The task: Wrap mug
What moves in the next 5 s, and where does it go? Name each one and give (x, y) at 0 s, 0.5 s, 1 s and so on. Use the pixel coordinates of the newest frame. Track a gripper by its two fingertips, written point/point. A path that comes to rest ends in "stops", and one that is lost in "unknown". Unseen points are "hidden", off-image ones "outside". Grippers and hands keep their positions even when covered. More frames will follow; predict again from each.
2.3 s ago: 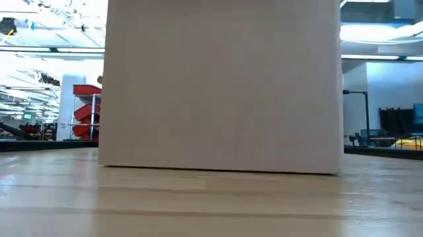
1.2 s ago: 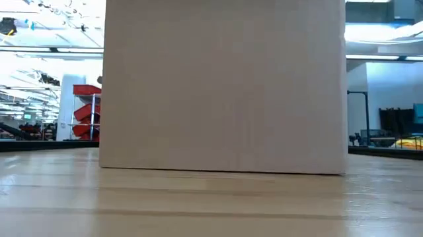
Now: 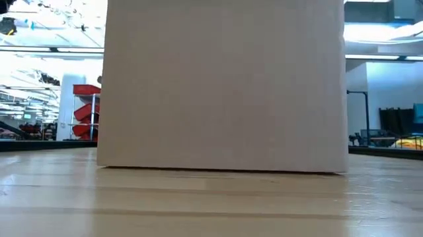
large brown cardboard box: (224, 77) (225, 76) (234, 77) (245, 78) stops

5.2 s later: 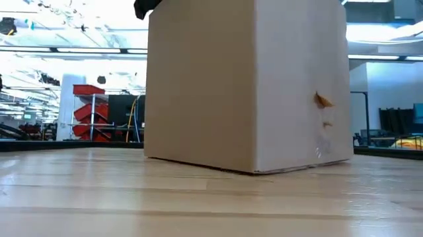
large brown cardboard box: (248, 80) (249, 80) (249, 80) (253, 80) (252, 79) (251, 78) (252, 78) (253, 78) (245, 77) (237, 77) (233, 77)
left gripper: (177, 16)/(177, 4) (174, 22)/(174, 10) (174, 22)/(174, 10) (181, 26)/(181, 13) (185, 29)/(185, 16) (179, 31)/(179, 19) (157, 34)/(157, 21) (161, 55)/(163, 43) (157, 45)/(158, 33) (153, 36)/(153, 22) (145, 25)/(142, 11)

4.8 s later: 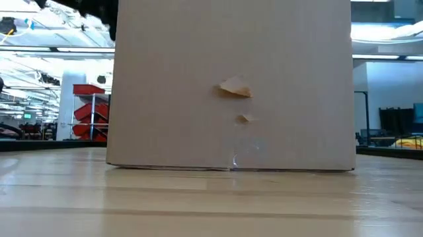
large brown cardboard box: (233, 77) (233, 77) (233, 77) (233, 77) (231, 77) (229, 77) (227, 76) (219, 76) stops
left gripper: (151, 30)/(149, 16) (135, 16)/(132, 3) (113, 19)/(107, 4) (106, 32)/(98, 16) (110, 43)/(103, 28) (115, 53)/(111, 39) (120, 64)/(118, 50) stops

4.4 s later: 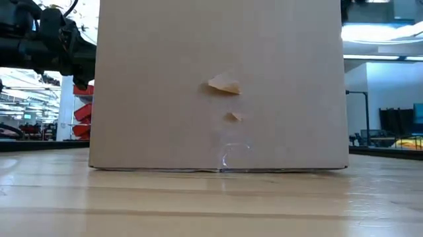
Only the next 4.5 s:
left gripper: (121, 66)/(119, 53) (121, 66)/(119, 53) (121, 66)/(119, 53) (119, 64)/(116, 50) (118, 62)/(114, 47) stops
right gripper: outside outside (336, 44)/(338, 48) (335, 56)/(338, 60) (335, 67)/(337, 71) stops

